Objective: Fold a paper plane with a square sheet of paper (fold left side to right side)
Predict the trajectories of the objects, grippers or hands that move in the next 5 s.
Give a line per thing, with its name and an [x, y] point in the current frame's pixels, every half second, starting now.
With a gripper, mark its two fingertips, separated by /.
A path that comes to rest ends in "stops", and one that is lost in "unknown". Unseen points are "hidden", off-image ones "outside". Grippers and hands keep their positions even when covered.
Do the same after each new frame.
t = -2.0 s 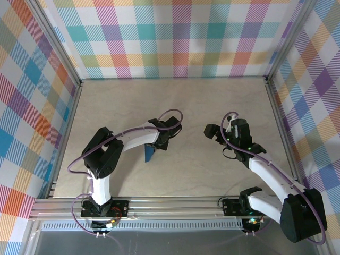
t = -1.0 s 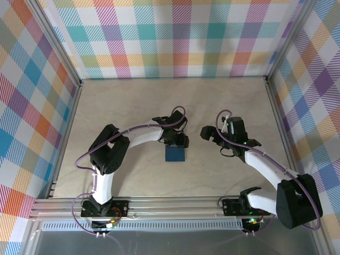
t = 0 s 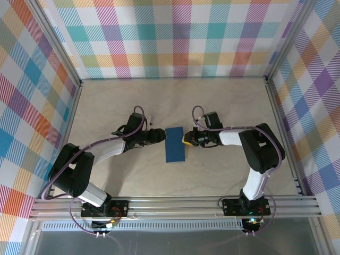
robot's left gripper: [158, 137]/[165, 136] [160, 141]/[166, 139] [164, 143]/[170, 141] [167, 145]/[170, 144] [169, 145]/[169, 145] [171, 143]/[171, 143] [172, 144]/[172, 144] [172, 144]/[172, 144] [169, 144]/[172, 143] [164, 136]/[167, 135] [175, 138]/[176, 138]
robot's right gripper: [183, 141]/[184, 141] [184, 144]/[184, 144] [184, 144]/[184, 144] [184, 144]/[184, 144] [186, 139]/[188, 140] [181, 158]/[189, 154] [176, 169]/[184, 157] [170, 162]/[177, 151] [174, 156]/[174, 156] stops

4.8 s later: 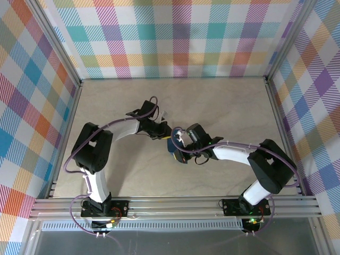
robot's left gripper: [171, 136]/[172, 136] [176, 142]/[176, 142] [176, 142]/[176, 142] [176, 142]/[176, 142] [176, 142]/[176, 142] [176, 142]/[176, 142] [176, 142]/[176, 142] [176, 142]/[176, 142] [176, 142]/[176, 142] [174, 141]/[176, 141] [167, 135]/[169, 134]
robot's right gripper: [175, 156]/[175, 156] [173, 157]/[173, 157] [178, 156]/[178, 156] [181, 154]/[181, 154] stops

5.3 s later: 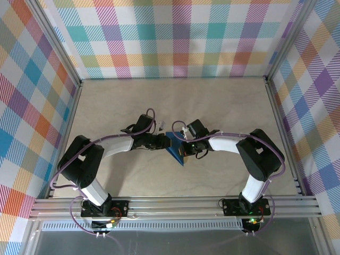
robot's right gripper: [182, 153]/[182, 153] [182, 153]/[182, 152] [182, 152]/[182, 152] [183, 151]/[183, 151] [186, 148]/[187, 148] [178, 161]/[178, 161] [179, 163]/[179, 163] [180, 164]/[180, 164] [183, 168]/[183, 168] [181, 160]/[181, 160] [181, 162]/[181, 162]

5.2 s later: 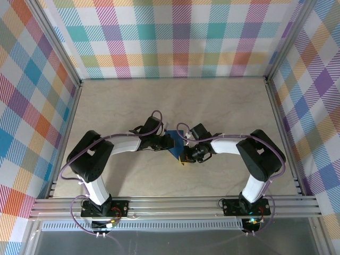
robot's left gripper: [173, 145]/[174, 145] [176, 148]/[177, 148] [177, 153]/[178, 153] [177, 152]/[178, 152] [176, 151]/[176, 151] [166, 143]/[167, 142] [160, 135]/[161, 134] [173, 146]/[173, 146] stops
robot's right gripper: [181, 162]/[181, 162] [181, 163]/[181, 163] [181, 163]/[182, 163] [182, 163]/[182, 163] [182, 163]/[182, 163] [182, 163]/[182, 163] [183, 161]/[184, 161] [184, 161]/[184, 161] [184, 160]/[184, 160] [184, 158]/[184, 158] [177, 154]/[178, 154]

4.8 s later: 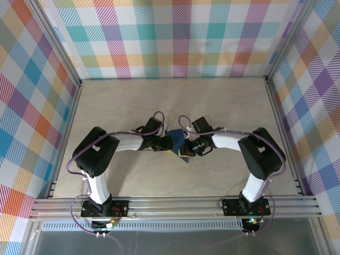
robot's left gripper: [173, 147]/[173, 147] [173, 147]/[173, 147] [173, 147]/[173, 147] [173, 147]/[173, 147] [172, 145]/[175, 145] [161, 133]/[166, 133] [163, 143]/[168, 142] [166, 141]/[170, 140] [166, 141]/[170, 140] [168, 141]/[169, 140] [170, 139]/[170, 138]
robot's right gripper: [180, 155]/[180, 155] [176, 154]/[176, 154] [177, 155]/[177, 155] [186, 163]/[186, 163] [193, 160]/[195, 160] [185, 147]/[192, 146] [184, 147]/[191, 146] [185, 148]/[192, 148] [185, 147]/[192, 147] [186, 147]/[193, 146] [181, 157]/[188, 154]

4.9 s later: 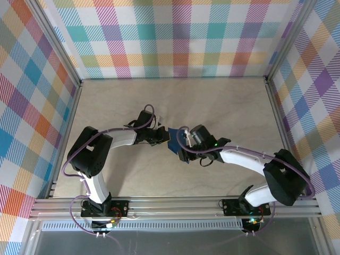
robot's left gripper: [170, 139]/[170, 139] [172, 138]/[172, 138] [172, 138]/[172, 138] [172, 138]/[172, 138] [172, 138]/[172, 138] [169, 137]/[173, 135] [156, 130]/[160, 128] [167, 143]/[171, 141] [174, 145]/[179, 143] stops
robot's right gripper: [181, 155]/[189, 152] [179, 157]/[186, 153] [181, 156]/[187, 152] [182, 156]/[187, 153] [182, 155]/[185, 153] [183, 154]/[183, 154] [183, 154]/[183, 154] [182, 155]/[182, 155] [182, 156]/[182, 156] [182, 157]/[182, 157] [183, 149]/[187, 150]

